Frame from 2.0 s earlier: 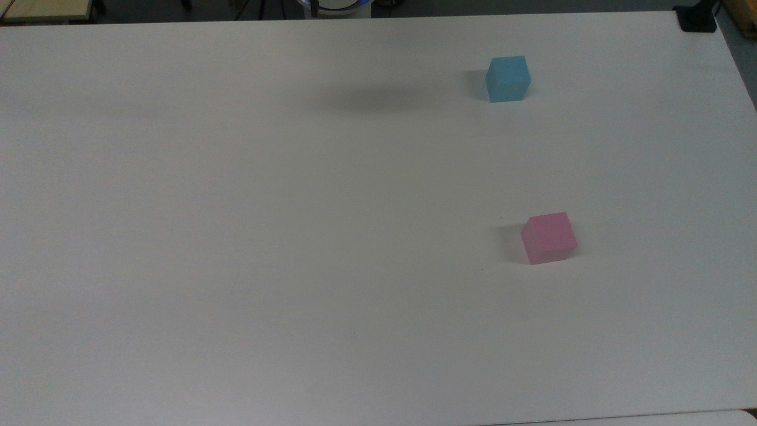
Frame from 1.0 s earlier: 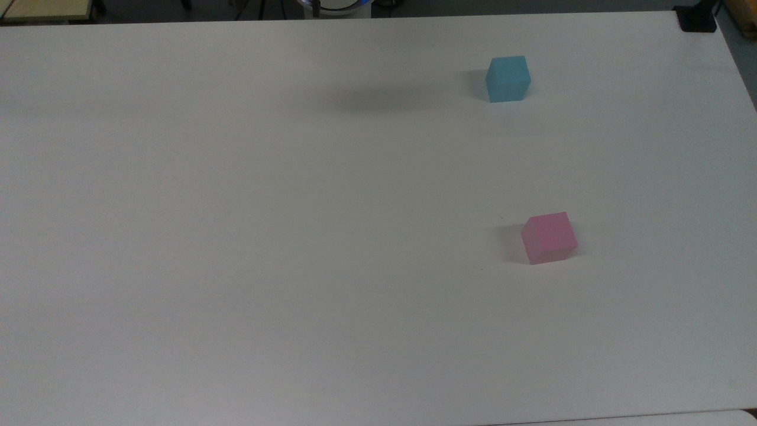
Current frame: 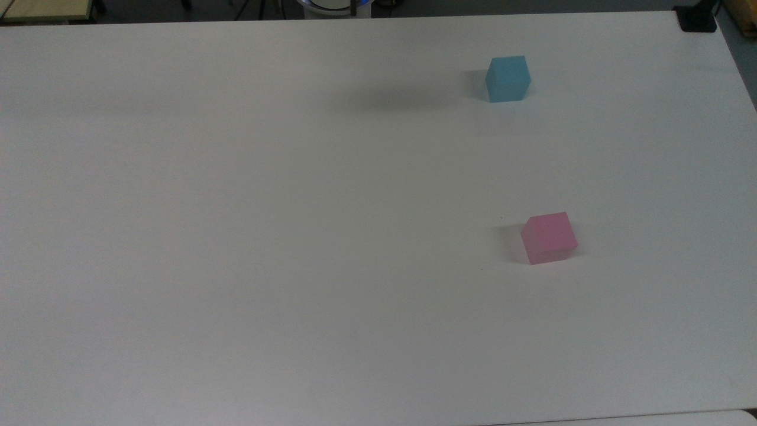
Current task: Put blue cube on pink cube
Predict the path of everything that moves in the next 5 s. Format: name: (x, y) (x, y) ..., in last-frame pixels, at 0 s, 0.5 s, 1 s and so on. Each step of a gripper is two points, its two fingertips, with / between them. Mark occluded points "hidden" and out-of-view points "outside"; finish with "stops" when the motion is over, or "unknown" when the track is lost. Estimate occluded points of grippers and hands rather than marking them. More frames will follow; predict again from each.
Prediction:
blue cube: (509, 78) (509, 78) (509, 78) (509, 78) (509, 78) (509, 78) (508, 79) (519, 74) (545, 33) (560, 16) (559, 55)
black two-finger gripper: (354, 15)/(431, 12) outside outside (505, 28)/(559, 27) (486, 60)/(536, 59) (484, 72)/(533, 71) (490, 84)/(529, 75) (501, 79)/(541, 68) (525, 38)/(571, 25) (539, 22)/(589, 4) (536, 62)/(589, 45)

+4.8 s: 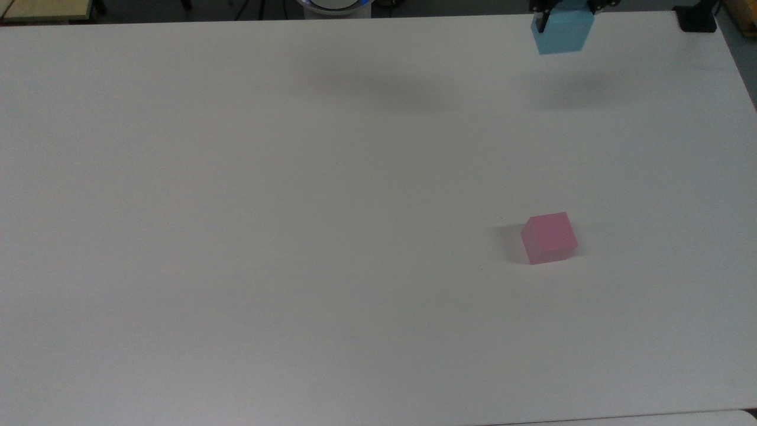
blue cube: (563, 26) (554, 99) (554, 148) (553, 189) (553, 207) (556, 212) (560, 216) stops
black two-finger gripper: (541, 32)/(593, 13) (530, 106)/(583, 93) (532, 155)/(584, 140) (530, 195)/(582, 179) (531, 213)/(582, 196) (535, 218)/(585, 201) (534, 219)/(588, 209) (533, 219)/(591, 212) (523, 175)/(588, 169) (480, 92)/(555, 91) (331, 46)/(409, 43)

